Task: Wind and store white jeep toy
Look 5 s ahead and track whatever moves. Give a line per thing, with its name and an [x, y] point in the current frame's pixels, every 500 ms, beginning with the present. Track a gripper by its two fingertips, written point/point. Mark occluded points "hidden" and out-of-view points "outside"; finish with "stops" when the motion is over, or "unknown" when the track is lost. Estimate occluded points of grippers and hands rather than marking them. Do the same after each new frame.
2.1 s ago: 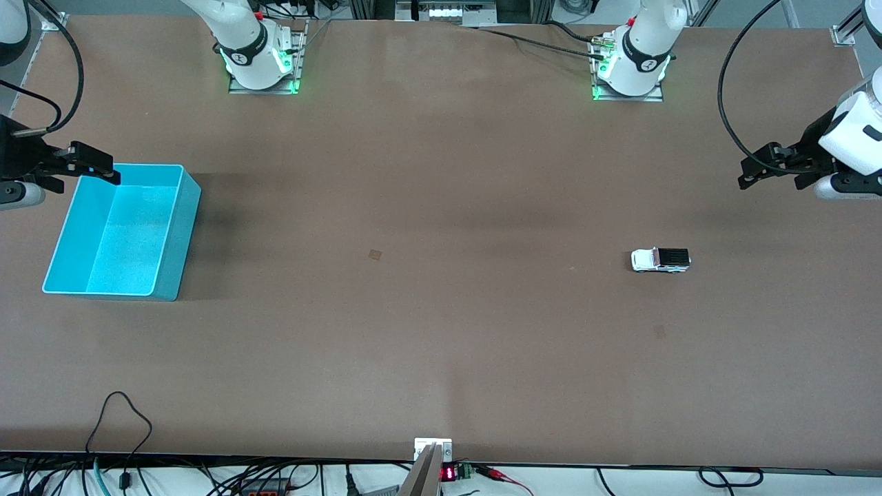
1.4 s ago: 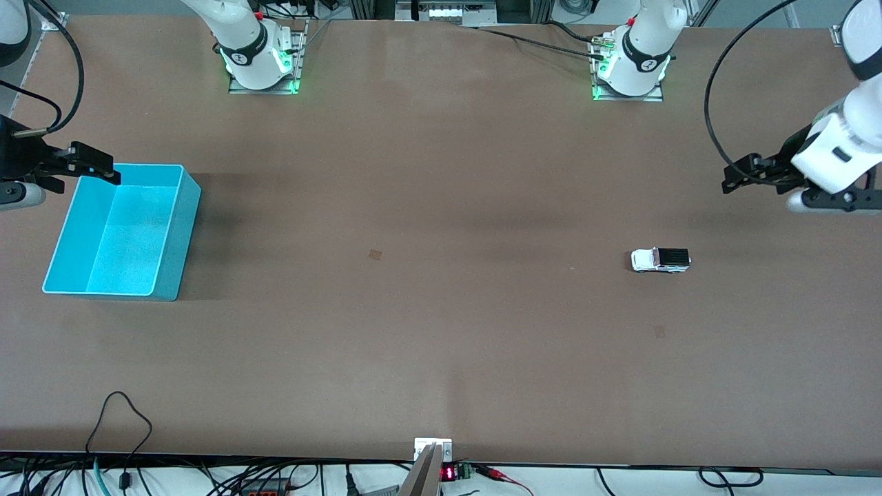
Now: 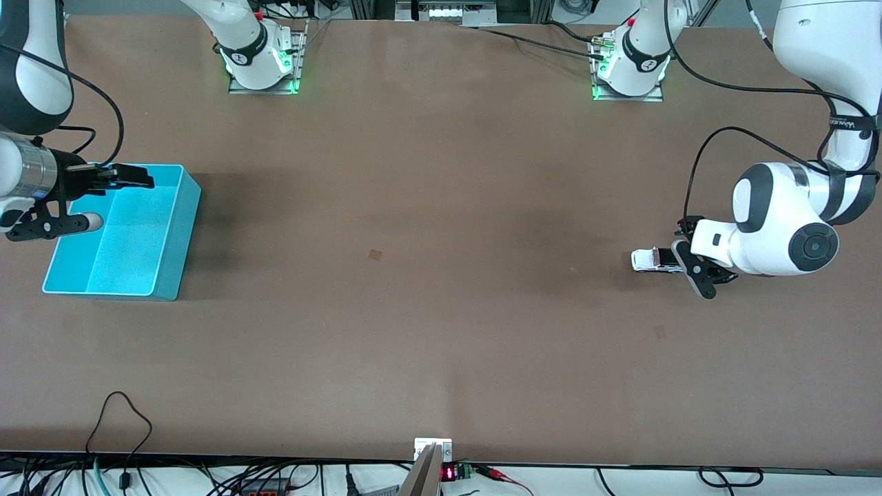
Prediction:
robot's left gripper: [677, 234]/[696, 267] [676, 240]/[684, 277] [670, 242]/[673, 278] [670, 240]/[671, 275] [669, 238]/[670, 273] [667, 238]/[668, 273] [666, 245]/[666, 270] [665, 249]/[666, 268] stops
robot's right gripper: [106, 190]/[150, 183] [122, 178]/[163, 171] [135, 163]/[175, 159] [139, 162]/[180, 158] stops

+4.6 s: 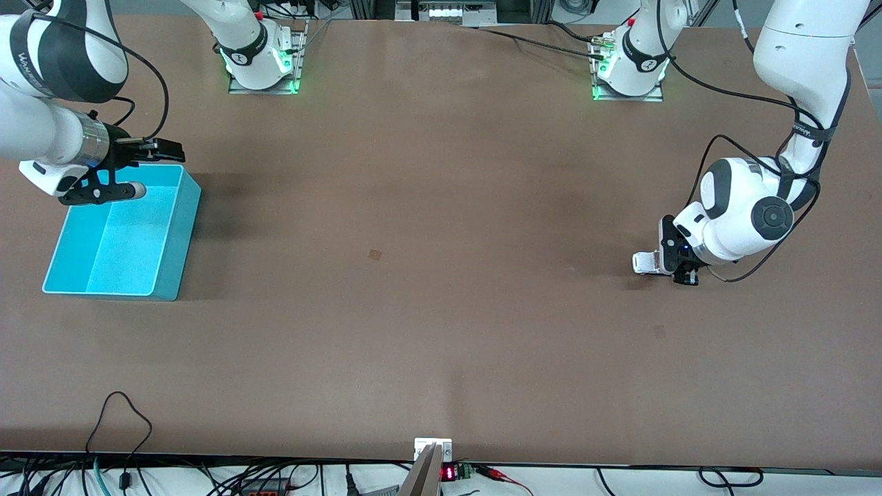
white toy jeep: [661, 263] [665, 263] [677, 263] [693, 263] [708, 261] [721, 260] [734, 258] [738, 258] [729, 258] [674, 258] [593, 258]
robot's left gripper: [666, 255]/[667, 273] [670, 255]/[671, 274] [678, 254]/[680, 273] [696, 254]/[699, 273] [713, 252]/[716, 271] [724, 251]/[727, 269] [738, 250]/[741, 269] [751, 250]/[754, 268] [738, 240]/[739, 273] [747, 240]/[748, 275] [732, 245]/[731, 281]

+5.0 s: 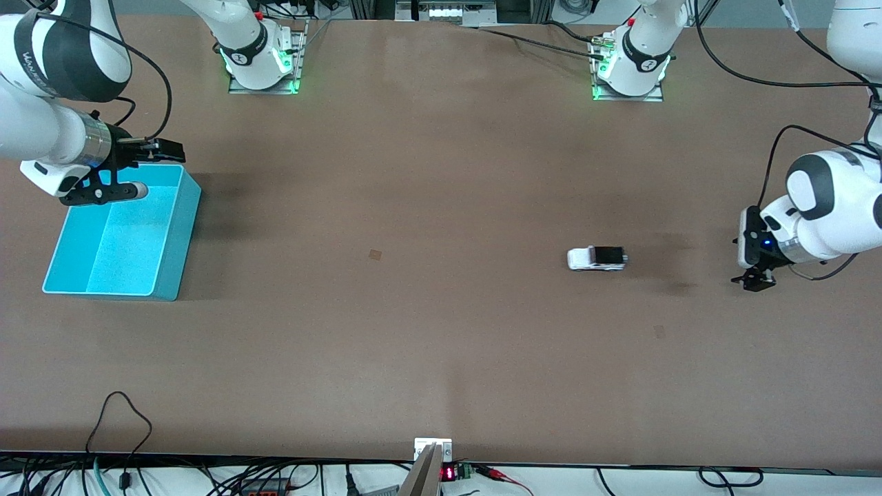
white toy jeep: [597, 258] [488, 257] [380, 257] [282, 256] [243, 255] [211, 255] [211, 255] [211, 255] [211, 255] [211, 255] [218, 258]
robot's left gripper: [733, 245]/[732, 281] [702, 249]/[698, 285] [683, 252]/[694, 289] [684, 263]/[711, 295] [688, 272]/[724, 297] [700, 280]/[743, 295] [718, 274]/[765, 280] [746, 251]/[795, 251] [744, 243]/[794, 243] [746, 221]/[797, 221] [747, 209]/[799, 207]
robot's right gripper: [138, 163]/[180, 158] [138, 163]/[180, 158] [137, 163]/[180, 158] [137, 163]/[180, 158] [143, 195]/[178, 169] [174, 239]/[190, 202] [191, 250]/[203, 214] [200, 260]/[210, 224] [207, 268]/[213, 233] [212, 268]/[217, 234] [216, 263]/[218, 244]

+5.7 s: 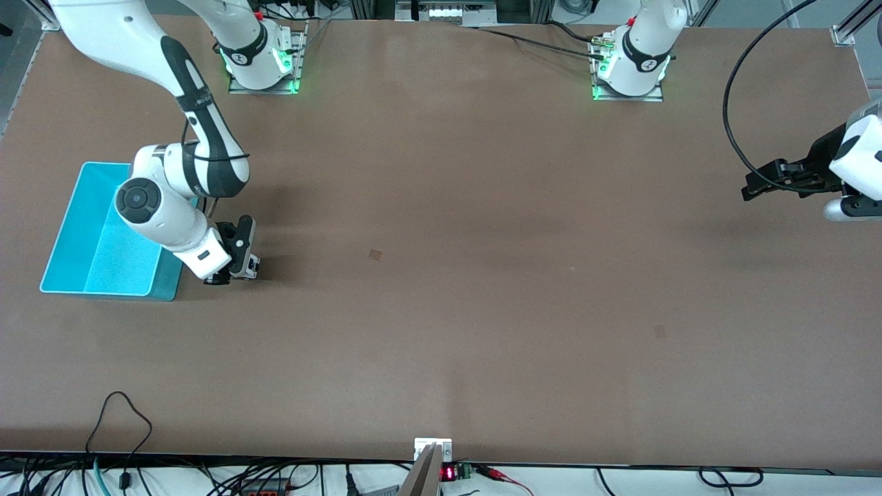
white toy jeep: [233, 265] [176, 244] [120, 225] [124, 226] [138, 220] [142, 218] stops
robot's right gripper: [234, 275]/[239, 255] [166, 260]/[183, 243] [111, 233]/[133, 225] [113, 232]/[135, 230] [128, 228]/[148, 227] [136, 220]/[155, 221] [139, 221]/[158, 222] [133, 221]/[162, 222] [104, 236]/[142, 235] [50, 239]/[95, 236] [48, 218]/[101, 204]

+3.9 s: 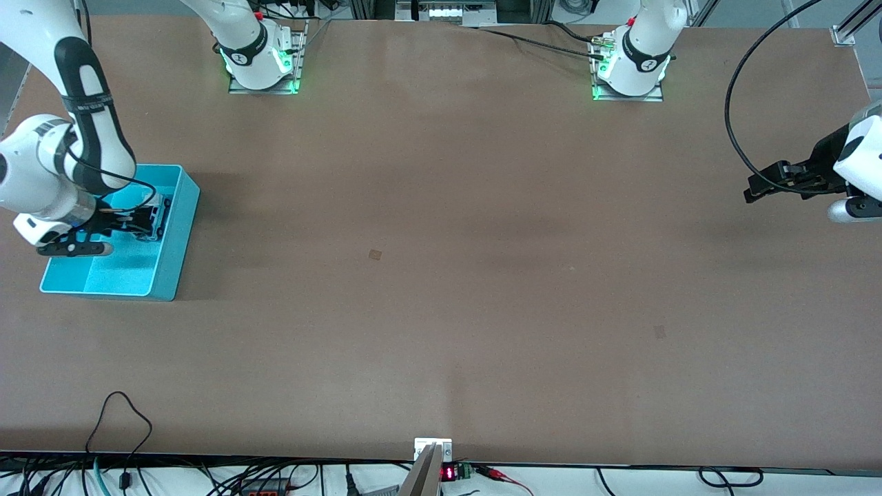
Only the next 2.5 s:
robot's right gripper: [113, 232]/[150, 231] [56, 240]/[100, 238] [42, 223]/[95, 210] [68, 194]/[121, 183] [77, 192]/[129, 187] [76, 192]/[129, 188]

